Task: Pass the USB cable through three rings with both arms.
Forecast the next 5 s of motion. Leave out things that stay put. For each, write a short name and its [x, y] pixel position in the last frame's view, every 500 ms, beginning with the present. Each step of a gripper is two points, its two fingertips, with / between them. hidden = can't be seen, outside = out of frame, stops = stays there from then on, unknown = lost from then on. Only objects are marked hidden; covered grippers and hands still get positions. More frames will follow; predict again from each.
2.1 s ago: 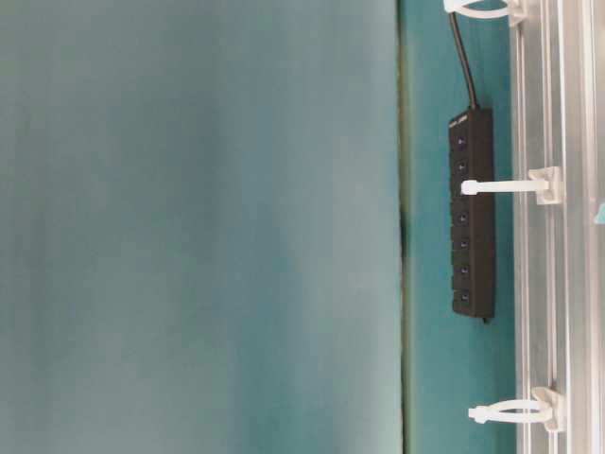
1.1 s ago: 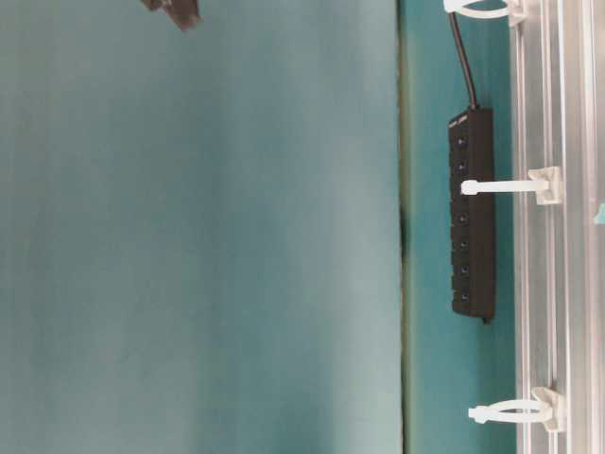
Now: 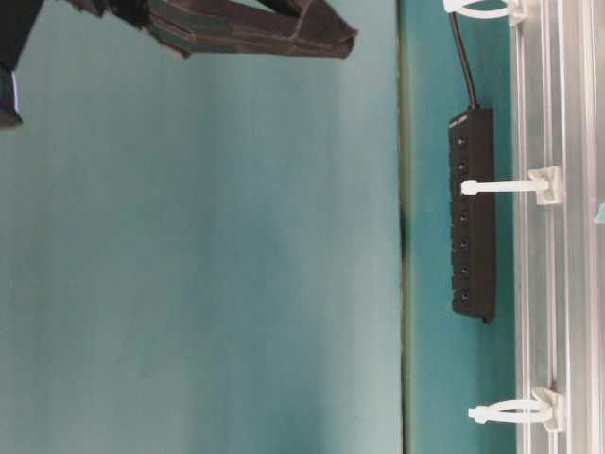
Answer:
right gripper: [354, 40]/[355, 33] [372, 52]/[413, 0] [471, 74]/[536, 19] [545, 90]/[594, 51] [596, 85]/[603, 49] [603, 75]/[603, 36] [603, 75]/[603, 39] [603, 77]/[603, 55] [603, 80]/[603, 77] [530, 58]/[533, 58] [438, 31]/[445, 31]

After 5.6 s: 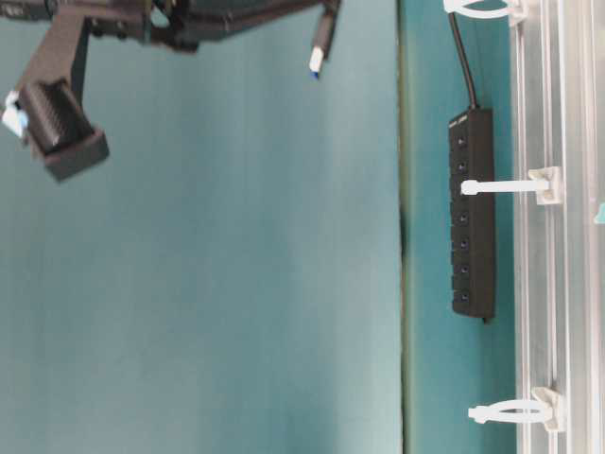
black USB cable: [324, 34] hidden hidden hidden hidden [493, 18] [491, 28] [494, 31] [479, 36] stops
left gripper: outside outside outside outside outside outside [193, 370]/[194, 379] [267, 254]/[266, 271] [309, 184]/[308, 209] [347, 148]/[342, 178] [403, 97]/[390, 127]

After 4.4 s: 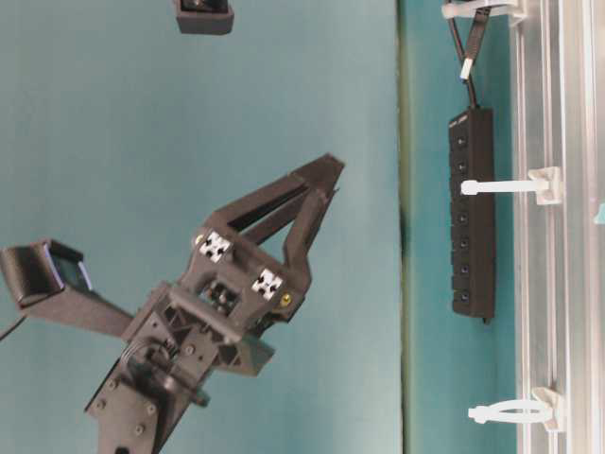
black USB cable: [476, 38] [475, 35] [473, 36] [472, 36] [472, 37] [472, 39] [477, 44] [482, 62] [464, 85] [417, 86] [412, 83]
right gripper: outside outside outside outside outside outside outside outside outside [397, 66]/[439, 49] [399, 87]/[445, 70]
left gripper: [337, 158]/[333, 187] [390, 108]/[378, 138] [456, 56]/[438, 85] [492, 20]/[467, 47] [495, 15]/[474, 37] [492, 18]/[477, 33] [495, 25]/[483, 36] [497, 58]/[485, 66] [472, 112]/[463, 115] [414, 127]/[406, 131] [408, 123]/[400, 126]

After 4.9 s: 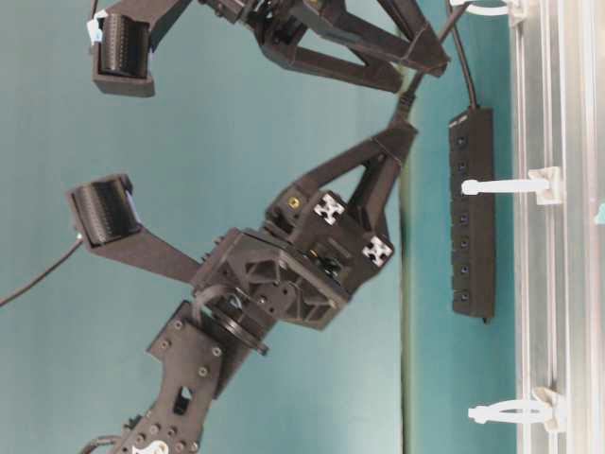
black USB cable: [415, 84] [401, 79] [412, 73] [430, 67] [449, 61] [479, 76] [510, 92] [511, 105] [505, 117] [503, 122] [503, 124]
right gripper: [400, 85]/[445, 68] [395, 95]/[442, 79] [413, 92]/[451, 78] [436, 85]/[463, 75] [460, 80]/[475, 71] [493, 92]/[509, 83] [525, 104]/[544, 95] [526, 131]/[545, 124] [520, 161]/[538, 155] [519, 167]/[537, 164] [517, 170]/[536, 166]
left gripper: [411, 126]/[403, 129] [395, 113]/[387, 118] [389, 130]/[374, 136] [386, 153]/[362, 162] [383, 178]/[351, 189] [390, 244]/[359, 247] [397, 309]/[367, 304] [396, 326]/[368, 319] [395, 329]/[367, 322] [430, 296]/[394, 291] [485, 271]/[443, 267]

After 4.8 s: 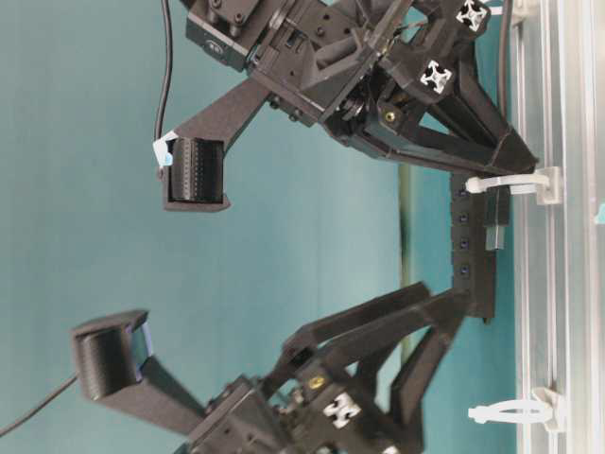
black USB cable: [503, 124] [503, 124] [503, 124] [503, 124] [503, 124] [500, 131] [501, 142] [502, 153] [498, 157] [494, 161] [491, 165]
right gripper: [517, 170]/[536, 166] [517, 169]/[537, 165] [517, 169]/[537, 166] [517, 169]/[537, 166] [517, 169]/[537, 165] [505, 164]/[557, 153] [490, 186]/[529, 178] [474, 209]/[501, 203] [470, 227]/[493, 225] [465, 246]/[486, 246] [463, 259]/[483, 262]
left gripper: [467, 293]/[424, 286] [510, 240]/[469, 239] [542, 212]/[495, 222] [519, 196]/[505, 199] [519, 196]/[505, 199] [517, 202]/[504, 204] [510, 240]/[496, 240] [502, 276]/[488, 275] [482, 279]/[469, 277] [462, 281]/[449, 280] [451, 285]/[439, 283]

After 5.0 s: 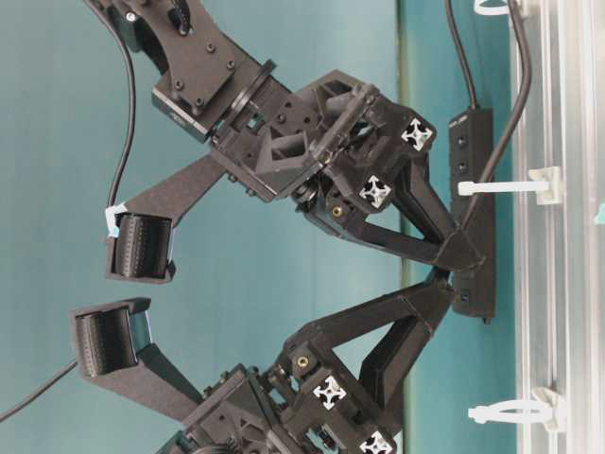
black USB cable: [491, 165] [491, 165] [497, 173] [519, 187] [531, 202] [529, 213] [527, 222] stops
right gripper: [463, 259]/[483, 262] [464, 260]/[484, 262] [481, 270]/[500, 271] [519, 290]/[539, 291] [540, 318]/[561, 321] [536, 339]/[557, 343] [527, 370]/[546, 375] [525, 380]/[544, 386] [525, 381]/[544, 387] stops
left gripper: [451, 285]/[439, 283] [439, 281]/[413, 283] [352, 403]/[334, 405] outside outside outside outside outside outside [526, 452]/[490, 451] [518, 452]/[497, 443]

